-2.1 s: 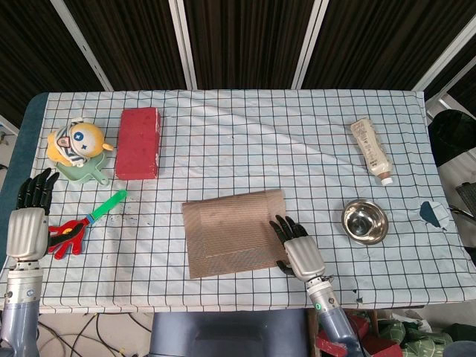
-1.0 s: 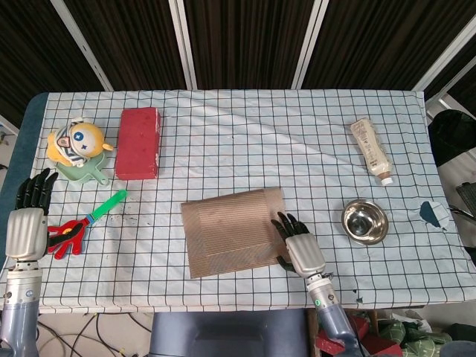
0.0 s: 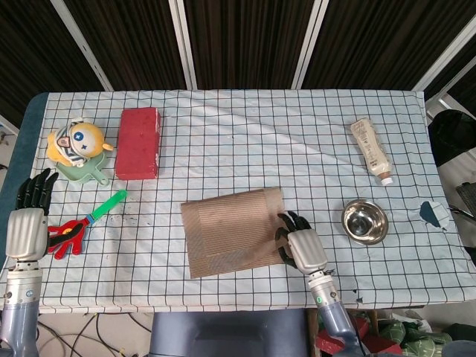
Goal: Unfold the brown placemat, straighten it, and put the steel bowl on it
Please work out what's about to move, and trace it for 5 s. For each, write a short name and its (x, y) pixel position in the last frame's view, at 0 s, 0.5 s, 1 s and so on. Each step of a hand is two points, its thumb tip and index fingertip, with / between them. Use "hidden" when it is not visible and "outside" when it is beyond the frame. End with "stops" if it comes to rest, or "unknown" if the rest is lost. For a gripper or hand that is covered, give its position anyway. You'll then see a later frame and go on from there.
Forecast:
brown placemat: (235, 232) (235, 233) (242, 240) (249, 249) (250, 243) (252, 225) (259, 207) stops
left robot hand: (82, 225)/(58, 173) (83, 225)/(59, 173) (84, 225)/(61, 174) (84, 225)/(61, 174) (83, 222)/(59, 172) (88, 225)/(65, 174) (90, 227)/(68, 175) (91, 230)/(72, 178) (94, 234)/(77, 181) (102, 239)/(95, 187) (136, 250)/(146, 202)
right robot hand: (280, 248)/(277, 238) (283, 244)/(279, 241) (288, 257)/(283, 254) (292, 261)/(288, 260) (295, 217)/(291, 214) (301, 163)/(302, 153) (302, 152)/(324, 110) (312, 178)/(325, 129) (357, 220)/(373, 169) (391, 237)/(412, 187) (398, 238)/(421, 189)

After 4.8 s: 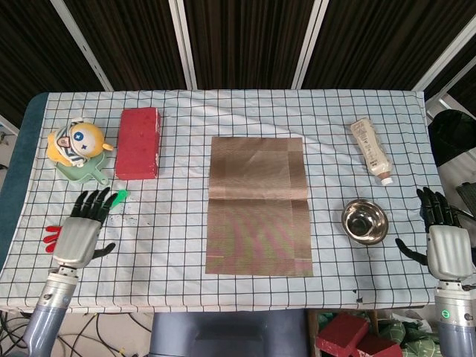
left robot hand: (115, 245)/(117, 193) (169, 258)/(190, 215) (202, 269)/(229, 234) (209, 271)/(235, 241) (215, 270)/(237, 243) (221, 267)/(238, 246) (224, 263)/(239, 242) (224, 259)/(236, 242) (223, 259)/(233, 245) (221, 256)/(229, 247) (219, 257)/(226, 250)
right robot hand: (396, 239)/(418, 190) (401, 235)/(425, 187) (401, 233)/(427, 185) (399, 233)/(426, 186) (402, 230)/(427, 186) stops

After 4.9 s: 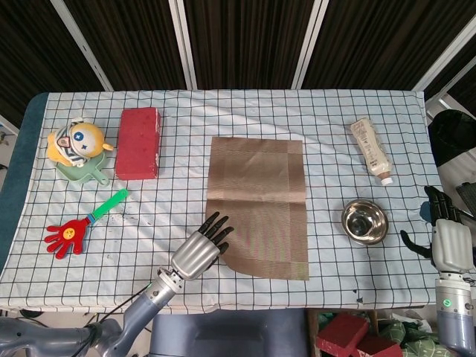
brown placemat: (256, 208) (250, 222) (240, 231) (221, 228) (204, 220) (198, 218) stops
left robot hand: (220, 254)/(227, 246) (216, 269)/(223, 263) (195, 270)/(203, 263) (156, 239)/(163, 231) (134, 211)/(139, 204) (118, 217)/(122, 189) (97, 232)/(91, 185) (82, 234)/(65, 182) (81, 227)/(62, 175) (79, 222)/(57, 170) (78, 219)/(53, 168)
right robot hand: (402, 231)/(425, 187) (404, 230)/(428, 186) (405, 229)/(429, 186) (403, 230)/(428, 187) (403, 231)/(427, 187) (401, 231)/(424, 187) (384, 226)/(400, 177) (346, 213)/(344, 162) (304, 204)/(283, 159) (290, 208)/(270, 166) (280, 210)/(261, 170)

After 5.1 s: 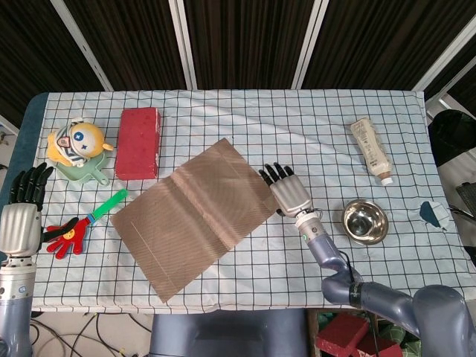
right robot hand: (278, 210)/(260, 170) (280, 212)/(261, 174) (280, 214)/(260, 177) (275, 217)/(256, 178) (273, 218)/(254, 180) (271, 218)/(254, 180) (267, 220)/(251, 180) (264, 220)/(250, 179) (262, 214)/(251, 183) (260, 210)/(253, 194) (260, 207)/(257, 203)

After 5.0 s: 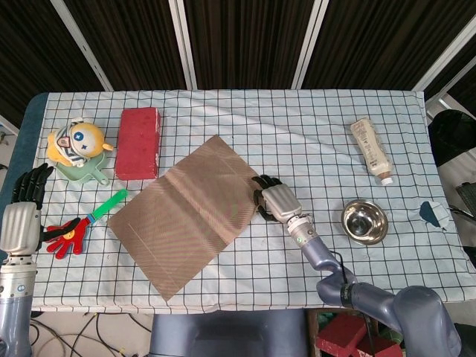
brown placemat: (190, 216) (197, 219) (216, 226) (227, 234) stops
left robot hand: (80, 219)/(54, 167) (80, 220)/(55, 168) (83, 222)/(59, 170) (84, 224)/(61, 172) (85, 224)/(61, 172) (85, 224)/(62, 172) (89, 230)/(71, 178) (112, 237)/(112, 186) (158, 238)/(171, 198) (192, 239)/(210, 207) (214, 240)/(233, 214)
right robot hand: (260, 207)/(257, 203) (263, 205)/(260, 206) (286, 217)/(282, 219) (297, 234)/(293, 236) (292, 241)/(288, 243) (283, 251)/(284, 222) (313, 231)/(322, 189) (354, 225)/(367, 181) (365, 223)/(380, 180) (373, 220)/(391, 177) (378, 217)/(398, 174)

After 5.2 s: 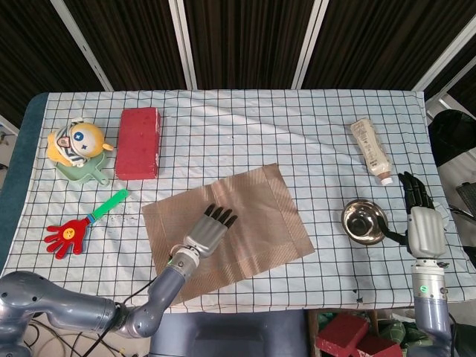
left robot hand: (218, 240)/(237, 216) (221, 242)/(241, 218) (221, 239)/(238, 214) (222, 242)/(240, 217) (223, 244)/(242, 220) (223, 247)/(244, 224) (223, 249)/(245, 229) (221, 251)/(244, 232) (220, 251)/(243, 233) (205, 246)/(228, 220) (169, 233)/(191, 189)
right robot hand: (379, 216)/(399, 174) (379, 216)/(400, 173) (379, 216)/(400, 173) (381, 216)/(402, 173) (381, 215)/(403, 173) (382, 214)/(405, 172) (384, 213)/(409, 171) (385, 212)/(411, 170) (385, 212)/(411, 170) (382, 215)/(406, 172) (375, 224)/(396, 177)

